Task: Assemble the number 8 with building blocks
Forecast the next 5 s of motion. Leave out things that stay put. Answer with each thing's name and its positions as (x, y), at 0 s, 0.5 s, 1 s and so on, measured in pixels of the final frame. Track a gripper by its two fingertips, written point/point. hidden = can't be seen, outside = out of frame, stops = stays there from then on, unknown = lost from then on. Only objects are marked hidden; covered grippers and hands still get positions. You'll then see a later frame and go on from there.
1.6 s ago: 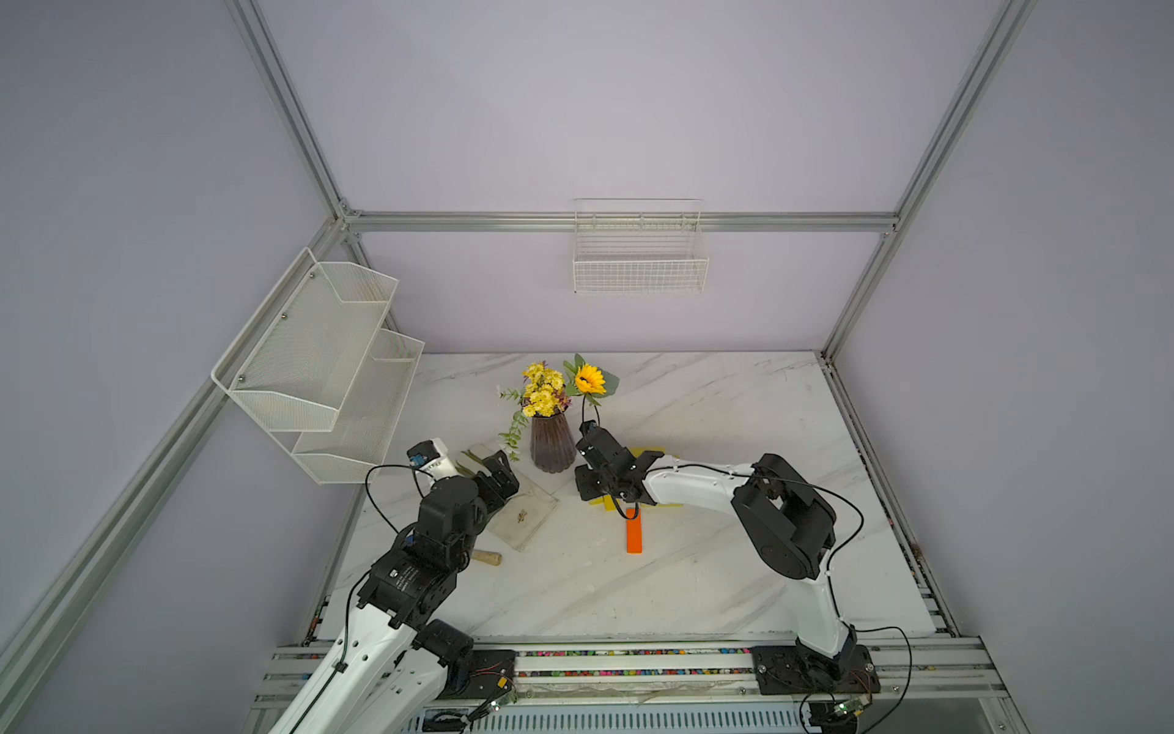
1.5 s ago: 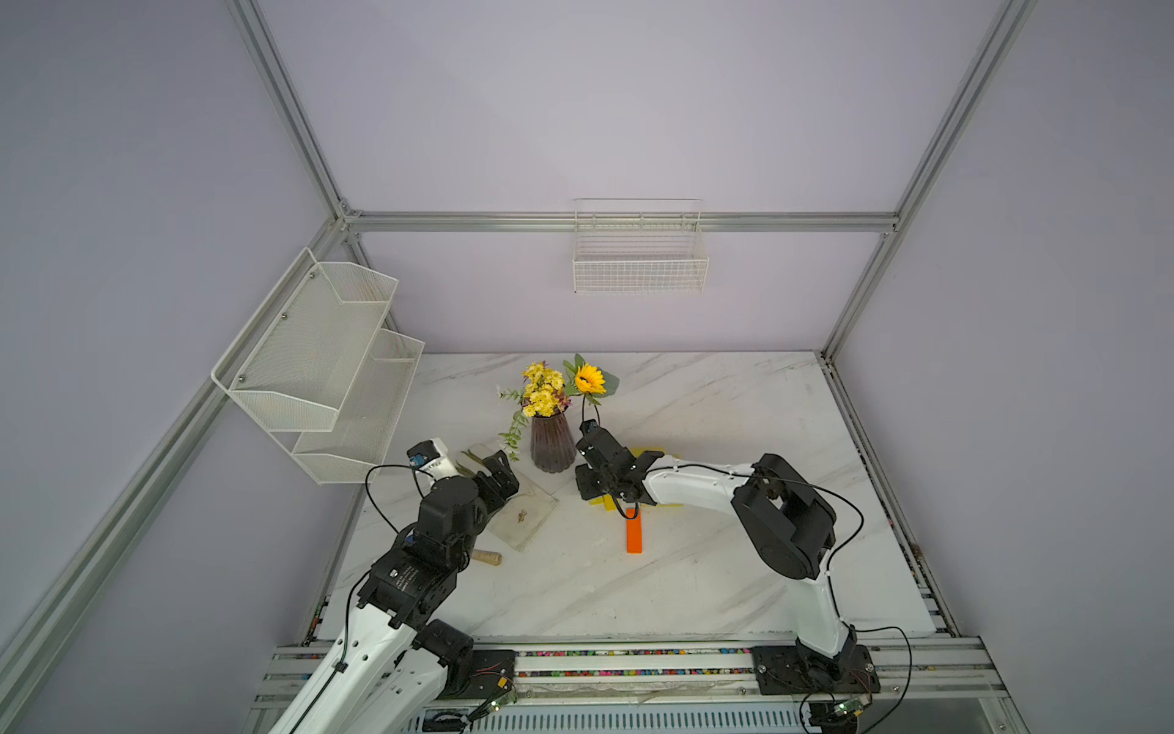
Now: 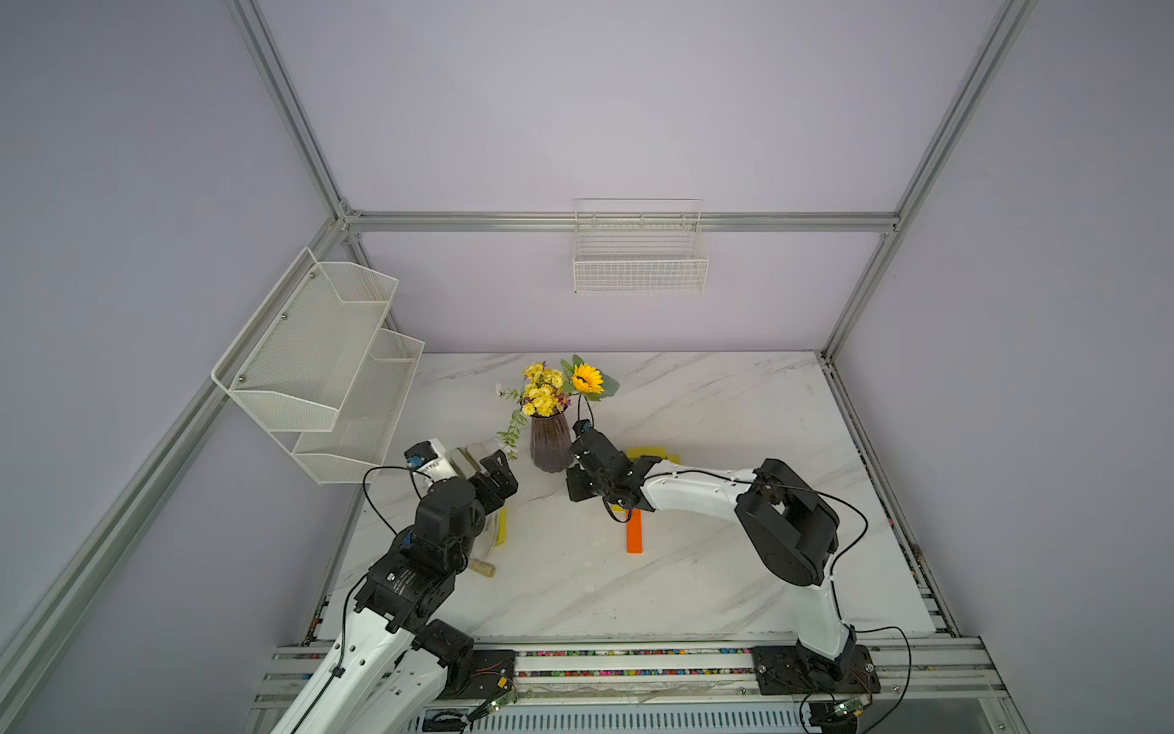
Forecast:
beige work glove: (466, 501) (433, 514) stops
blue trowel with wooden handle: (451, 554) (393, 589) (393, 589) (393, 589) (393, 589) hidden hidden (393, 589) (393, 589) (393, 589) hidden
robot's left gripper: (458, 478)/(502, 453) (458, 476)/(503, 451) (460, 473)/(506, 448) (468, 473)/(513, 450) (484, 456)/(532, 440) (443, 475)/(492, 453) (336, 505)/(386, 461) (302, 508)/(356, 455) (397, 492)/(444, 458) (463, 526)/(475, 517) (460, 522)/(462, 520)
robot's right gripper: (573, 480)/(573, 480) (590, 503)/(611, 496) (586, 502)/(607, 495) (578, 499)/(598, 493) (564, 489)/(584, 485) (518, 496)/(539, 486) (500, 531)/(516, 512) (469, 561)/(478, 536) (510, 567)/(518, 543) (549, 515)/(560, 498) (563, 517)/(576, 500)

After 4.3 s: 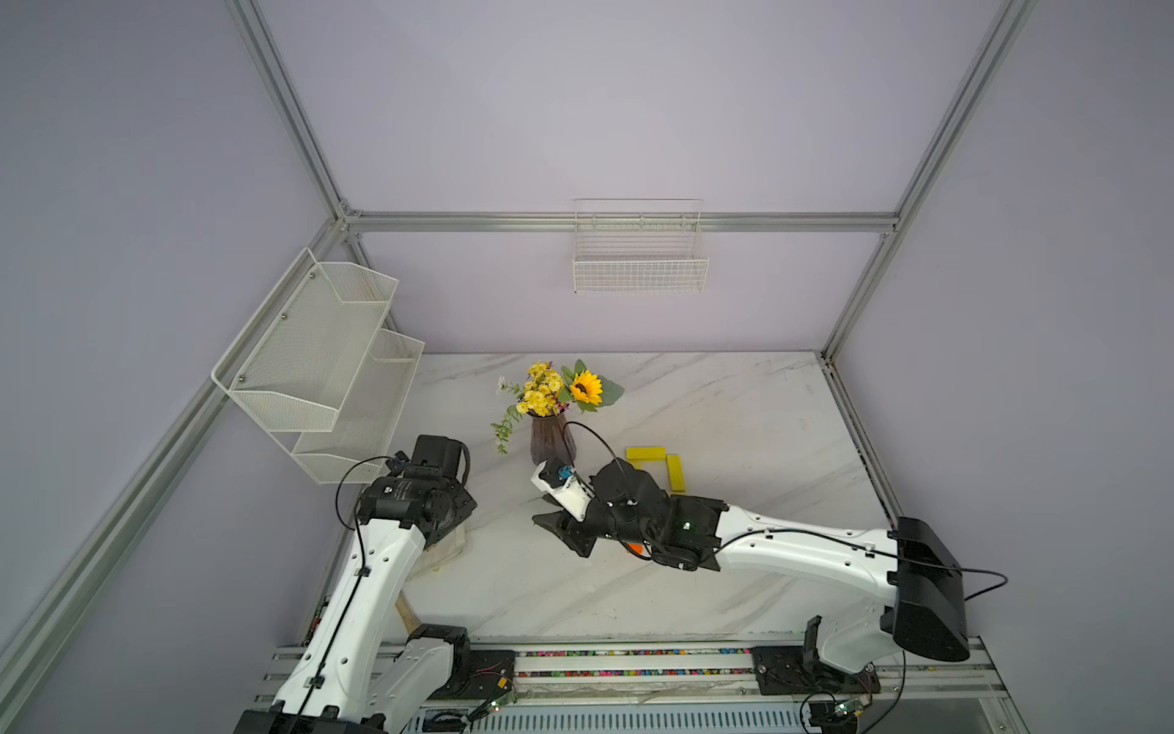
yellow block: hidden hidden hidden hidden hidden (452, 552) (509, 543) stops
beige work glove: (433, 514) (433, 514) (433, 514) (433, 514) (433, 512) (449, 507) (507, 501) stops
robot's left gripper: (440, 521)/(455, 509) (470, 539)/(473, 536) (475, 515)/(476, 514) (440, 522)/(442, 520) (428, 533)/(430, 532) (447, 530)/(448, 528) (508, 512)/(509, 511) (474, 539)/(476, 537) (457, 515)/(458, 512) (449, 512)/(477, 485) (453, 493)/(495, 467)
robot's right gripper: (533, 521)/(544, 502) (558, 518)/(570, 502) (569, 515)/(583, 499) (576, 515)/(590, 498) (582, 510)/(596, 493) (584, 510)/(599, 493) (576, 524)/(594, 502) (563, 542)/(582, 519) (547, 533)/(569, 513) (539, 512)/(562, 496) (525, 506)/(550, 489)

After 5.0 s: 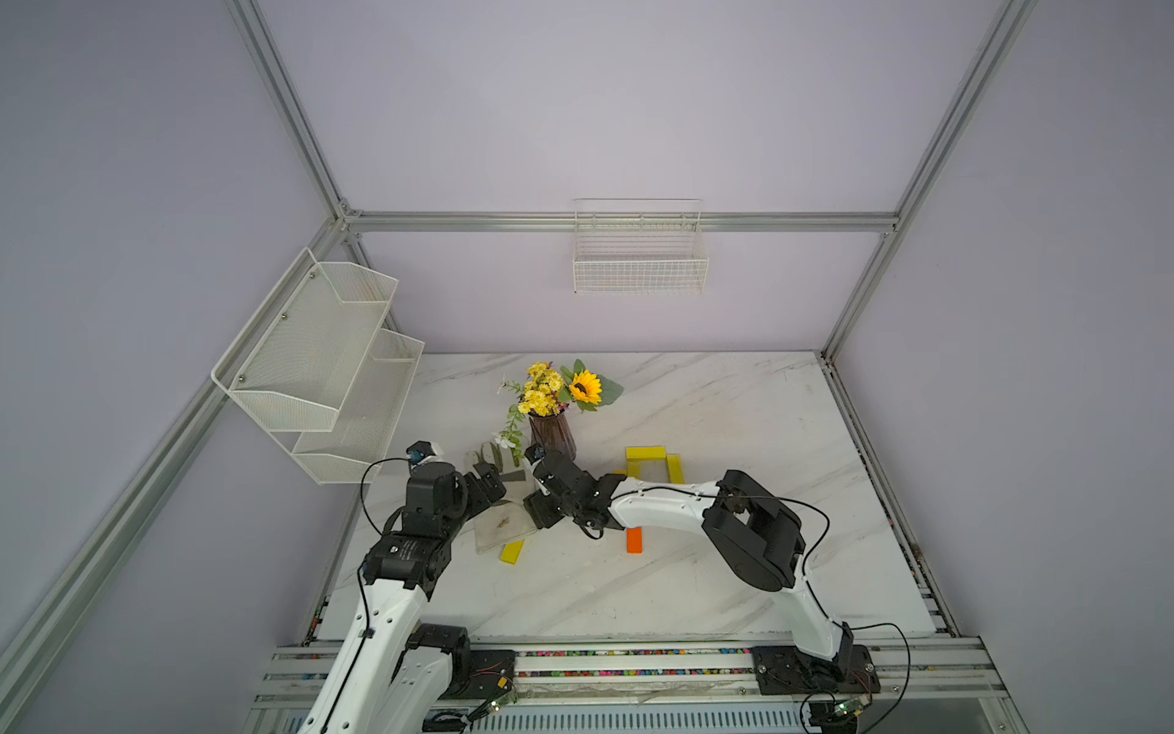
robot's left gripper: (453, 493)/(495, 467) (452, 491)/(494, 466) (437, 493)/(481, 465) (425, 476)/(473, 453) (431, 465)/(480, 449) (430, 469)/(479, 453) (437, 478)/(483, 459) stops
robot's right gripper: (525, 506)/(550, 489) (536, 505)/(562, 486) (627, 480)/(659, 466) (742, 441)/(777, 440) (745, 430)/(777, 429) (668, 417)/(687, 416) (605, 481)/(620, 479) (601, 473)/(616, 471) (608, 468)/(623, 466) (604, 481)/(618, 479) (587, 500)/(608, 493)

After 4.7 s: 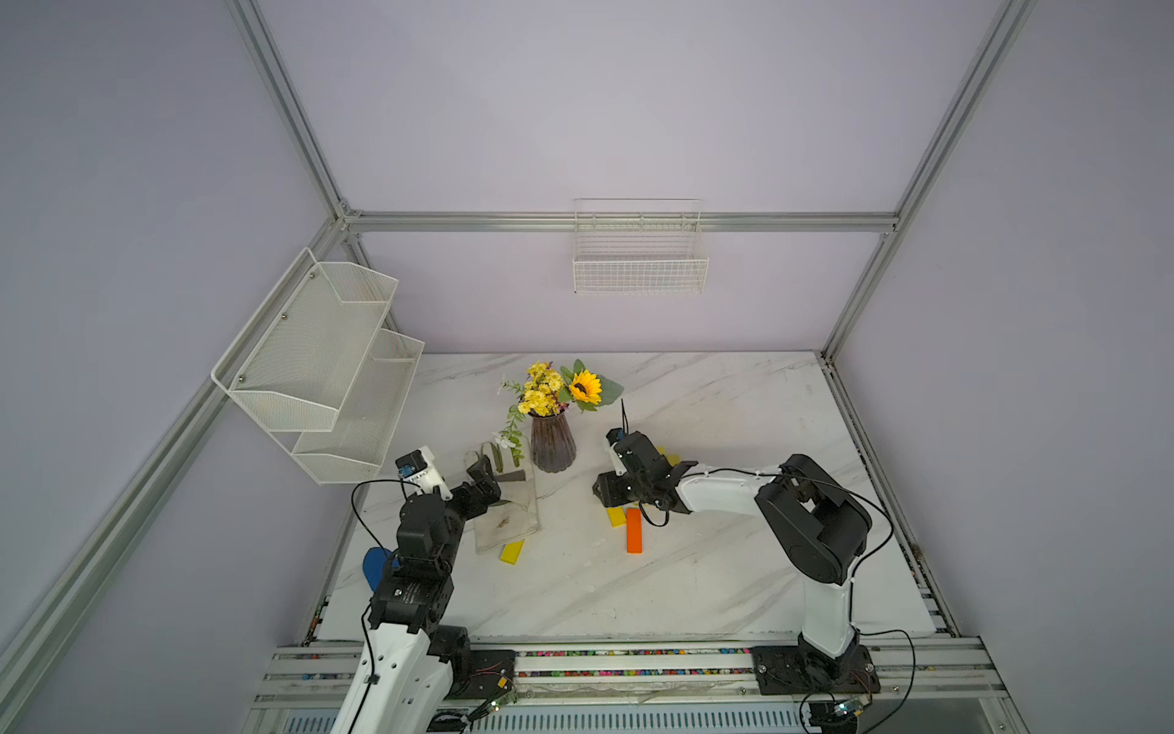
yellow block: (613, 505) (611, 508) (609, 517) (612, 515) (649, 530) (695, 550) (693, 543) (682, 532) stops
robot's right gripper: (593, 490)/(611, 486) (591, 504)/(610, 497) (594, 509)/(604, 505) (594, 502)/(605, 498) (655, 528)/(668, 528) (689, 537)/(702, 539) (688, 529)/(701, 530) (674, 520)/(690, 521) (669, 508)/(694, 510) (605, 520)/(618, 517) (558, 515)/(567, 513)

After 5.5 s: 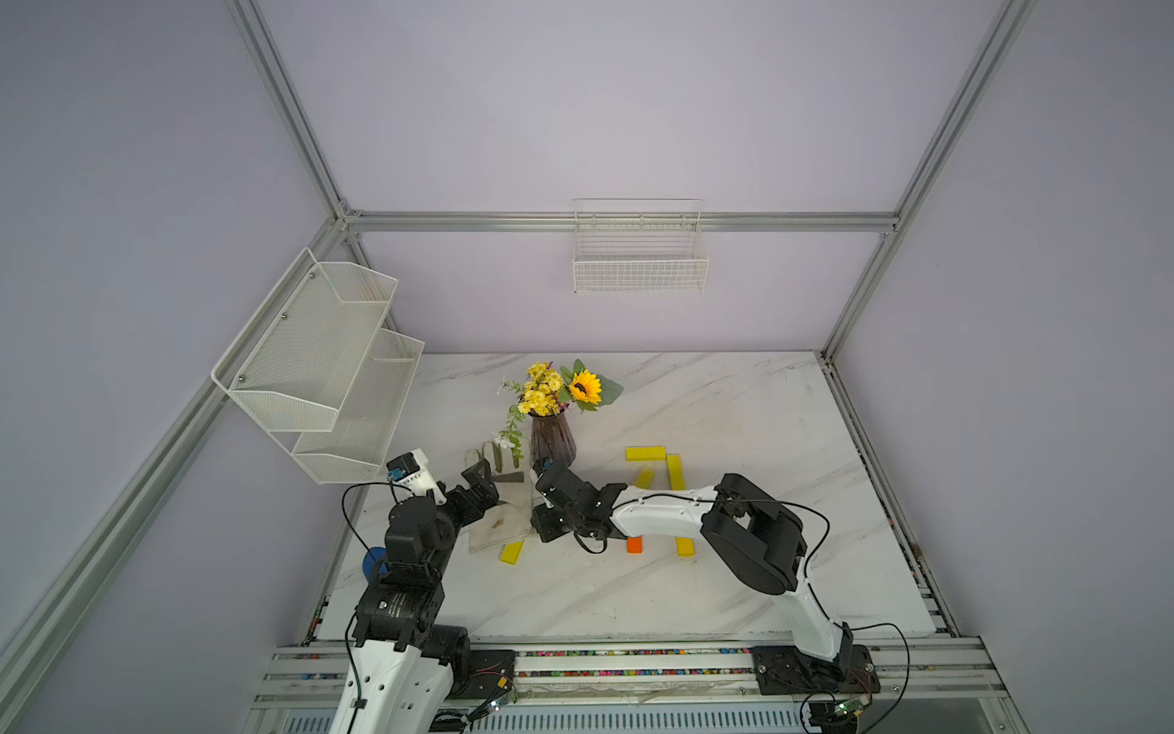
yellow block: (514, 543) (514, 543) (514, 543) (514, 543) (519, 546) (522, 548) (525, 550) (524, 553) (523, 555) (524, 556) (536, 558)
robot's right gripper: (532, 524)/(542, 519) (514, 529)/(528, 522) (503, 530)/(518, 521) (491, 533)/(507, 523) (513, 539)/(532, 526) (512, 534)/(530, 520) (515, 545)/(533, 530) (532, 566)/(548, 550) (524, 558)/(537, 536) (521, 569)/(531, 543) (522, 559)/(525, 548)

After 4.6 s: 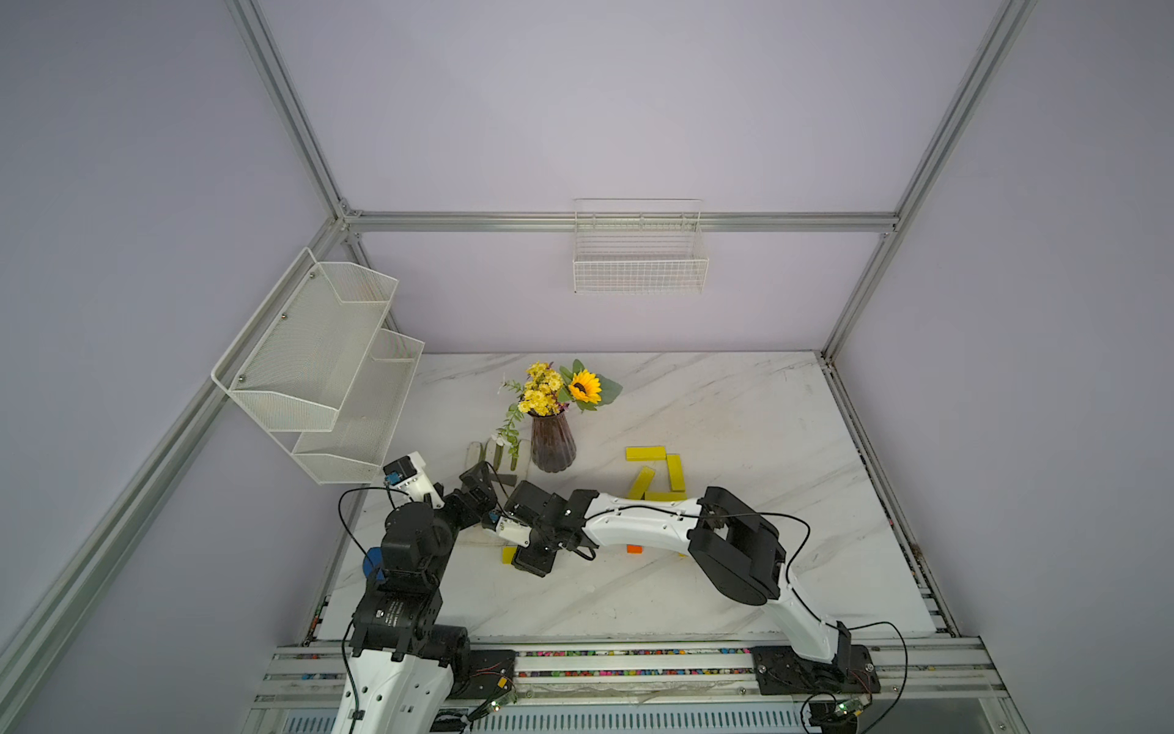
yellow block: (525, 556) (541, 559) (592, 563) (659, 573) (666, 574) (661, 569) stops
robot's right gripper: (517, 569)/(527, 542) (529, 563)/(533, 551) (567, 553)/(570, 538) (638, 572)/(637, 556) (661, 574)/(660, 559) (658, 574)/(657, 560) (657, 579)/(654, 532) (647, 506)/(669, 456) (676, 437)/(718, 429) (652, 413)/(671, 417) (637, 471)/(656, 473)

